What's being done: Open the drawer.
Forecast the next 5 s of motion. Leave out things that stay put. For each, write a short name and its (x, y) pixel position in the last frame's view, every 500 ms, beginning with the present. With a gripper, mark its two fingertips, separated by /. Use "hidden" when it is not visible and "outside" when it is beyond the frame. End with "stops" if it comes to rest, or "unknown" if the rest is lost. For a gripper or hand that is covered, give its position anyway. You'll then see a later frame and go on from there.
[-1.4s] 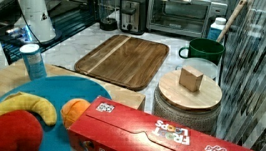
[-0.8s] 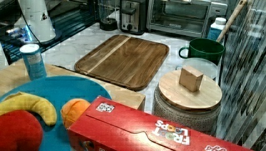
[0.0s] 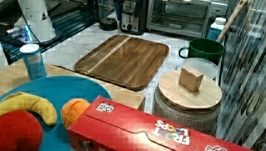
wooden drawer with black handle: (73, 106) (73, 106) (73, 106) (73, 106) (73, 106) (73, 105) (74, 104) (75, 103) (76, 102) (91, 86) (100, 75)
robot gripper: (118, 20)/(136, 17) (110, 35)/(128, 30) (101, 49)/(119, 42) (97, 62)/(114, 55) (95, 74)/(112, 69) (94, 83)/(111, 79) (95, 81)/(112, 76) (97, 80)/(114, 73) (98, 78)/(115, 71) (115, 65)/(129, 60) (125, 56)/(138, 54)

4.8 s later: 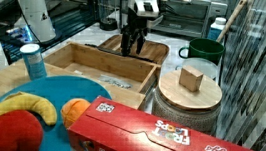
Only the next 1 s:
wooden drawer with black handle: (99, 76) (101, 74) (103, 72)

